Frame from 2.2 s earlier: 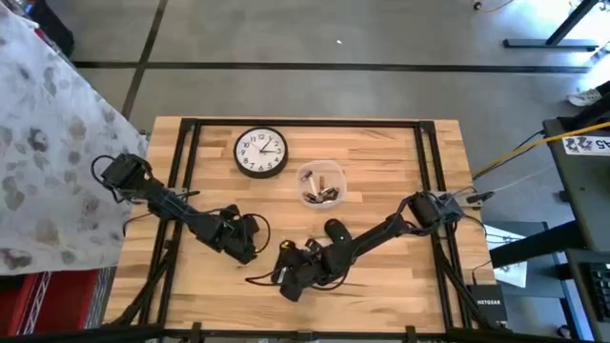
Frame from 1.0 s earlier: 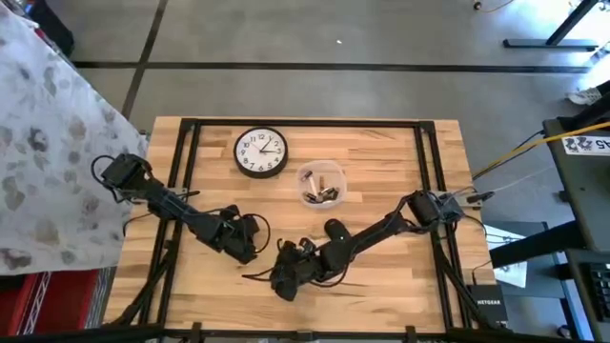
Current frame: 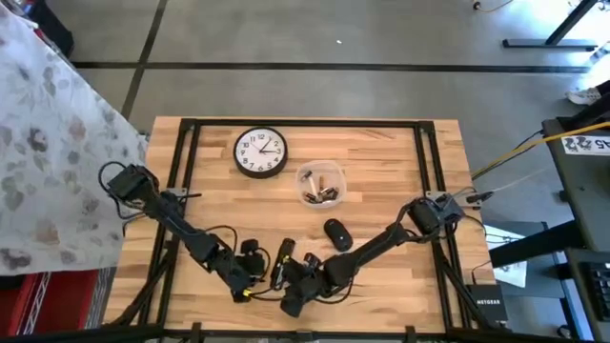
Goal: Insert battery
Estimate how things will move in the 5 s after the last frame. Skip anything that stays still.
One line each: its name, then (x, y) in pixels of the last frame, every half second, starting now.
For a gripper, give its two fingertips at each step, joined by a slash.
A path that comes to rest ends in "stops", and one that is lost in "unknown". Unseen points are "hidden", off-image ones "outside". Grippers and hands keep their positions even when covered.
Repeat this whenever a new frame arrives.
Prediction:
left gripper: (264, 279)/(266, 272) (269, 279)/(271, 272) (272, 278)/(273, 272) (271, 278)/(272, 272) (272, 277)/(273, 271) (274, 275)/(275, 269) (275, 273)/(276, 268) (276, 272)/(277, 267) stops
right gripper: (276, 263)/(289, 267) (276, 262)/(288, 267) (275, 261)/(287, 265) (273, 260)/(286, 261) (273, 259)/(285, 258) (273, 258)/(286, 257) (274, 258)/(286, 256) (273, 253)/(285, 251) stops

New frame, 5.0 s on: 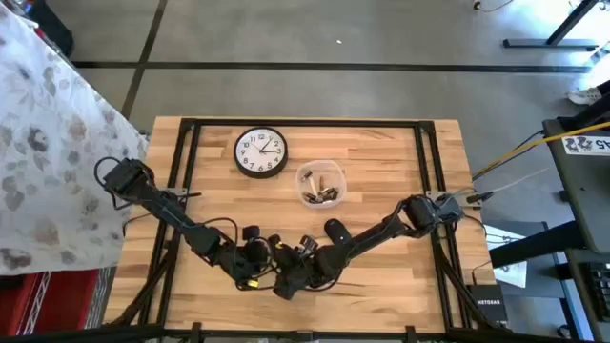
left gripper: (275, 268)/(276, 263) (269, 270)/(270, 265) (277, 268)/(278, 262) (282, 265)/(283, 257) (283, 264)/(284, 256) (278, 256)/(280, 249) (270, 246)/(272, 240) (271, 245)/(273, 239) (270, 246)/(274, 239) (268, 248)/(272, 241) (266, 252)/(270, 245)
right gripper: (273, 253)/(285, 251) (274, 254)/(285, 251) (274, 255)/(285, 251) (274, 255)/(285, 251) (275, 258)/(286, 253) (276, 261)/(286, 255) (274, 257)/(285, 251) (273, 255)/(284, 249) (274, 258)/(284, 251) (276, 262)/(286, 254) (279, 264)/(286, 254)

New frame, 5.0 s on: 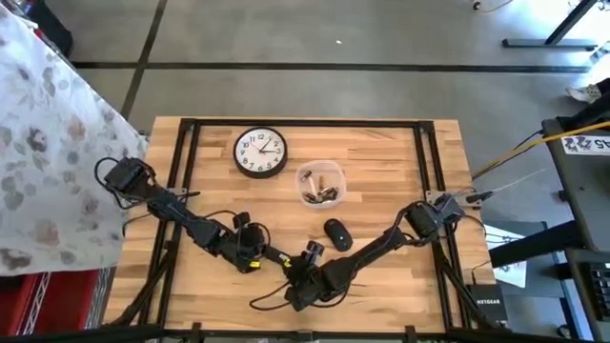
black remote control: (276, 255) (311, 256) (344, 265) (371, 257) (372, 225) (372, 216) stops
black computer mouse: (338, 234) (338, 234) (338, 234) (338, 234) (338, 234) (338, 234) (338, 234) (337, 235) (326, 237) (299, 245) (292, 243)
right gripper: (279, 264)/(286, 254) (300, 258)/(308, 249) (336, 264)/(345, 258) (366, 258)/(377, 255) (367, 228)/(380, 225) (364, 216)/(380, 214) (345, 226)/(362, 219) (325, 238)/(343, 225) (319, 243)/(333, 229) (302, 252)/(306, 232) (305, 234)/(312, 217)

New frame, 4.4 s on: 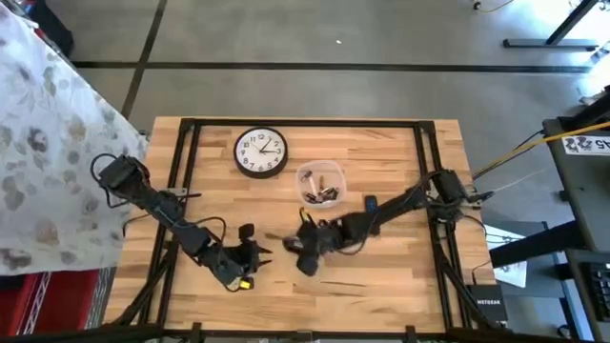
black computer mouse: (300, 245) (293, 243) (286, 241) stops
left gripper: (273, 260)/(274, 252) (270, 248)/(271, 239) (268, 236)/(267, 227) (266, 217)/(265, 210) (265, 208)/(263, 201) stops
right gripper: (301, 255)/(305, 234) (305, 237)/(311, 220) (308, 219)/(317, 206) (312, 192)/(324, 187) (312, 191)/(324, 188) (308, 193)/(319, 191) (306, 194)/(316, 191) (304, 196)/(313, 193) (305, 197)/(312, 195) (306, 196)/(311, 193) (304, 191)/(308, 188)

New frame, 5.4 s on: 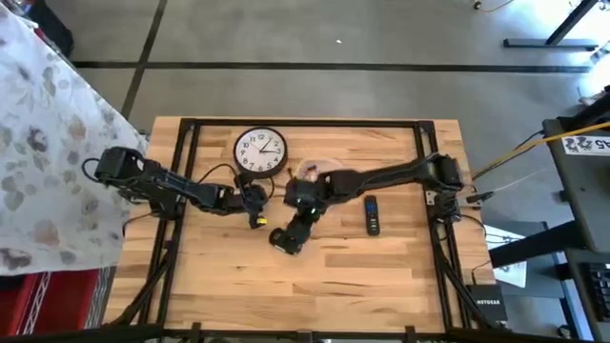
black computer mouse: (286, 241) (286, 241) (286, 241) (287, 240) (287, 236) (286, 233) (289, 232) (291, 233) (294, 234) (296, 233) (298, 232)
left gripper: (266, 204)/(264, 198) (269, 222)/(269, 214) (272, 225)/(272, 217) (274, 230)/(274, 222) (273, 231)/(274, 223) (271, 219)/(271, 212) (278, 217)/(278, 208) (281, 221)/(281, 212) (282, 223)/(282, 213) (285, 223)/(284, 213) (287, 223)/(287, 213)
right gripper: (295, 212)/(299, 210) (291, 228)/(295, 225) (290, 229)/(294, 226) (289, 230)/(294, 227) (288, 227)/(293, 224) (288, 226)/(293, 223) (288, 226)/(293, 223) (289, 226)/(294, 223) (291, 226)/(295, 223) stops

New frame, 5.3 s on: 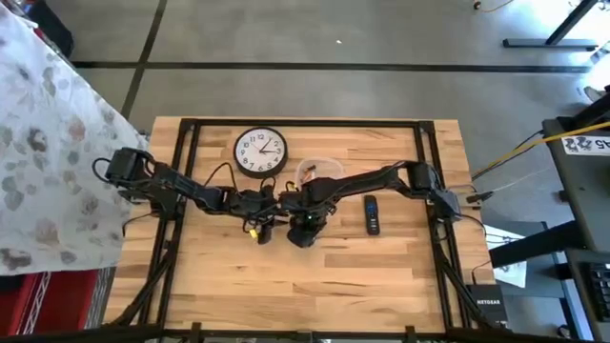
black computer mouse: (299, 232) (301, 232) (301, 230) (305, 226) (305, 229) (303, 235) (302, 242) (300, 246) (298, 251) (300, 252) (302, 255)
left gripper: (289, 223)/(288, 213) (291, 231)/(293, 223) (291, 232)/(294, 225) (298, 220)/(297, 212) (293, 235)/(291, 228) (288, 245)/(286, 238) (285, 244)/(285, 237) (285, 240)/(285, 233) (284, 234)/(284, 228) (285, 254)/(287, 247) (288, 270)/(291, 264)
right gripper: (295, 223)/(300, 220) (297, 223)/(302, 220) (297, 221)/(302, 218) (301, 220)/(306, 218) (300, 227)/(305, 224) (298, 233)/(302, 230) (295, 239)/(300, 236) (292, 243)/(297, 240) (289, 247)/(294, 244) (295, 248)/(300, 245) (298, 248)/(303, 245)

